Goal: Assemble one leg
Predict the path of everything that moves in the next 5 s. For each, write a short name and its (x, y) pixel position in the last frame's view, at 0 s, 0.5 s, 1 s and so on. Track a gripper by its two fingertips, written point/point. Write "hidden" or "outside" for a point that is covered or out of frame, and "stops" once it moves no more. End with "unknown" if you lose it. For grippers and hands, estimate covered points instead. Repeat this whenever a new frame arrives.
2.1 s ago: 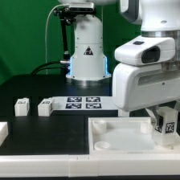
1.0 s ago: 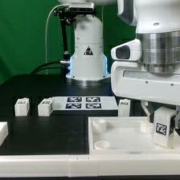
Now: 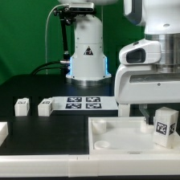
gripper: (154, 123)/outside (153, 128)/outside (156, 129)/(176, 120) (160, 127)/(171, 122) (158, 126)/(173, 123) (156, 124)/(172, 126) (158, 124)/(171, 128) (147, 124)/outside (149, 127)/outside (152, 129)/(178, 122) (158, 127)/(172, 124)

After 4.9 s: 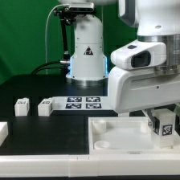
gripper: (158, 127)/(172, 124) (156, 126)/(172, 126) (157, 125)/(170, 129) (156, 123)/(173, 130) (148, 124)/outside (146, 128)/outside (147, 131)/(178, 124) (156, 128)/(170, 126) (155, 127)/(172, 127) (158, 125)/(172, 129) (154, 123)/(178, 132)

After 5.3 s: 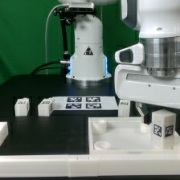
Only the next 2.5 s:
white table leg with tags: (164, 130) (164, 130) (164, 130) (164, 130) (158, 130) (151, 131)
white square tabletop: (133, 138) (133, 138) (133, 138) (133, 138) (127, 136) (120, 134)
gripper: (151, 123)/outside (151, 126)/outside (151, 130)/outside (155, 129)/(175, 125) (157, 128)/(173, 127) (144, 127)/(159, 130)

